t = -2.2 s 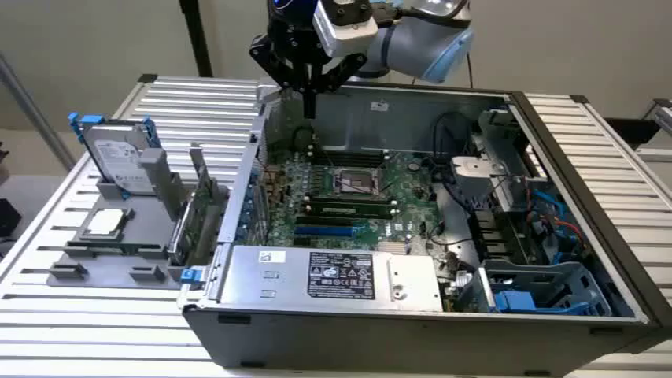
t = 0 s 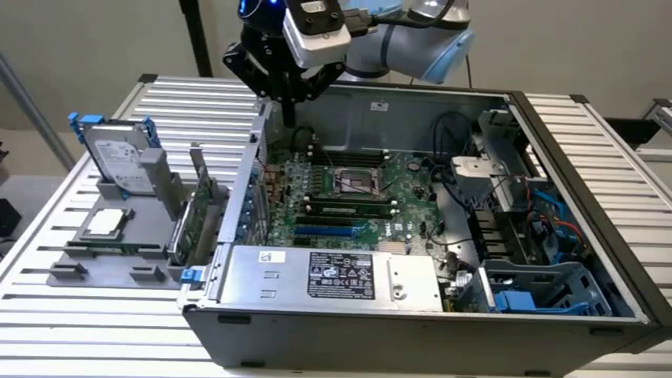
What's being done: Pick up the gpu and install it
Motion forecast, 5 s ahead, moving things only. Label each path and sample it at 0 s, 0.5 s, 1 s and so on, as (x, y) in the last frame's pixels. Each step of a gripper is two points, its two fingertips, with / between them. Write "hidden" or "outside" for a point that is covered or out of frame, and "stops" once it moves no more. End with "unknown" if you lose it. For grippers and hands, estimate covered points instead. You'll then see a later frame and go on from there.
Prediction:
gripper: (305, 111)/(305, 111) (290, 118)/(290, 118) (273, 123)/(273, 123) (254, 127)/(254, 127) (235, 132)/(235, 132) (216, 139)/(216, 139) (197, 145)/(197, 145) (190, 146)/(190, 146) stops

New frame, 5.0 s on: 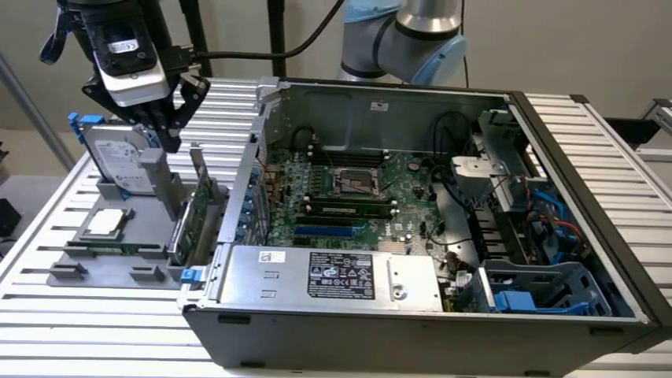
gripper: (189, 147)/(189, 147) (219, 144)/(142, 147) (214, 150)/(137, 153) (214, 155)/(139, 159) (215, 160)/(141, 164) (216, 165)/(143, 169) (217, 170)/(145, 174) (218, 174)/(147, 179) (218, 179)/(149, 183) (219, 183)/(151, 188) (221, 188)/(154, 192)

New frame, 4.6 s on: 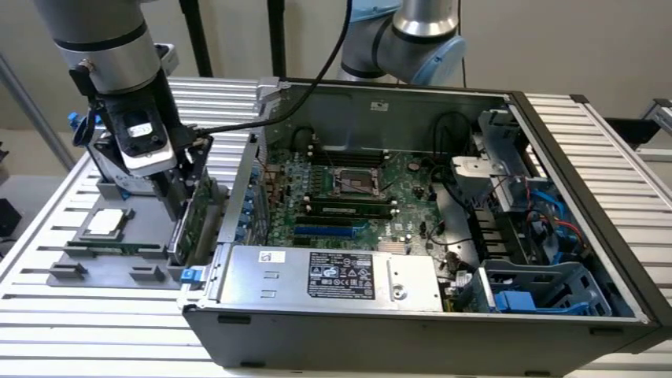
gripper: (219, 184)/(151, 189) (221, 188)/(154, 193) (223, 192)/(157, 197) (223, 196)/(159, 201) (224, 200)/(160, 205) (225, 203)/(162, 208) (225, 203)/(162, 208) (225, 203)/(162, 208) (196, 210)/(196, 210) stops

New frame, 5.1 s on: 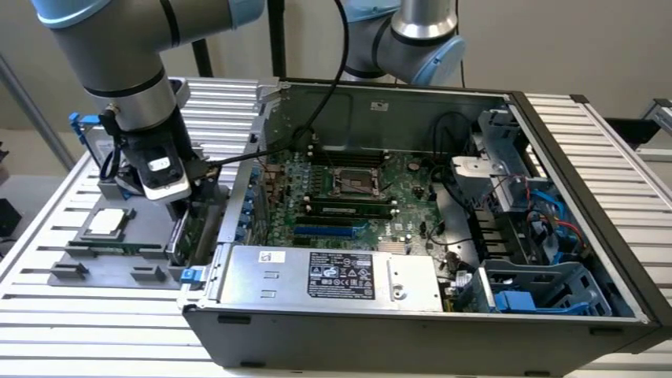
green graphics card: (191, 217) (191, 217) (191, 217) (191, 217) (191, 217) (191, 217) (191, 216) (189, 213) (187, 210) (184, 204) (180, 194)
gripper: (196, 210)/(196, 210) (196, 210)/(196, 210) (196, 210)/(196, 210) (196, 210)/(196, 210) (196, 210)/(196, 210) (196, 210)/(196, 210) (196, 210)/(196, 210) (195, 208)/(195, 208) (194, 204)/(194, 204) (192, 197)/(192, 197) (190, 187)/(190, 187)

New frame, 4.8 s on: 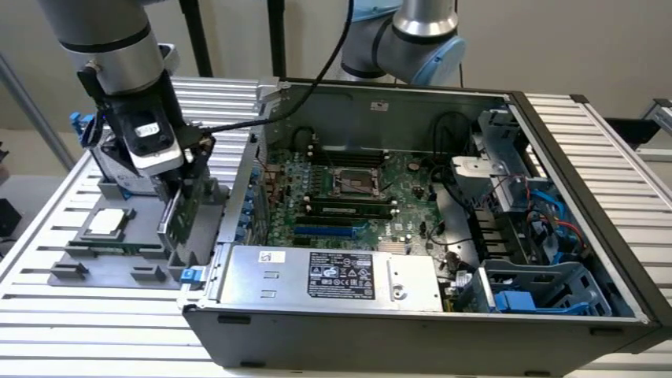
green graphics card: (182, 198) (177, 188) (175, 178) (173, 169) (180, 157) (189, 145) (203, 131) (221, 124) (239, 120) (259, 122) (278, 126)
gripper: (191, 192)/(191, 192) (188, 181)/(188, 181) (186, 169)/(186, 169) (187, 156)/(187, 156) (194, 142)/(194, 142) (206, 127)/(206, 127) (224, 110)/(224, 110) (243, 98)/(243, 98) (264, 96)/(264, 96) (284, 96)/(284, 96) (304, 99)/(304, 99)

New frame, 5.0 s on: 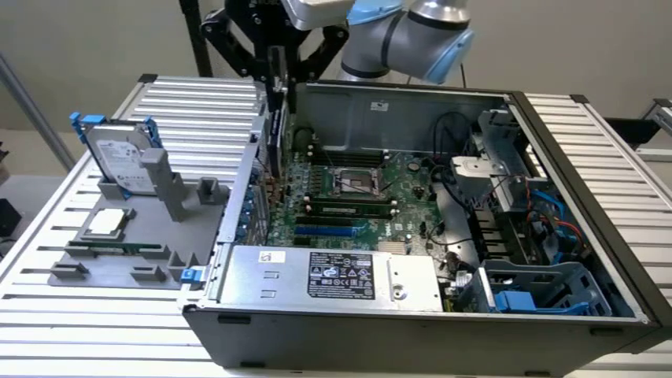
green graphics card: (278, 126) (302, 133) (321, 139) (337, 145) (346, 150) (347, 152) stops
gripper: (304, 99)/(304, 99) (323, 104)/(323, 104) (339, 109)/(339, 109) (350, 113)/(350, 113) (357, 117)/(357, 117) stops

